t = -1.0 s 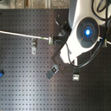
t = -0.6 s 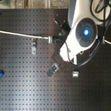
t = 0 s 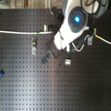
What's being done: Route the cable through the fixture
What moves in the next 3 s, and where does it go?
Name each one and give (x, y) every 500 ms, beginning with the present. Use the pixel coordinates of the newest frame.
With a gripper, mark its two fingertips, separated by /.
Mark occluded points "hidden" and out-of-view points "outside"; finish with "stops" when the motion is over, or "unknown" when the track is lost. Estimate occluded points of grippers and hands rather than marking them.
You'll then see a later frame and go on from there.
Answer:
white cable with colored markers: (58, 32) (56, 28) (56, 27) (55, 26) stops
robot's right gripper: (67, 35)/(68, 34) (63, 31)/(63, 30) (62, 28)/(62, 28) (60, 29)/(60, 28) (60, 28)/(60, 28) (59, 29)/(60, 28) (59, 29)/(60, 29)

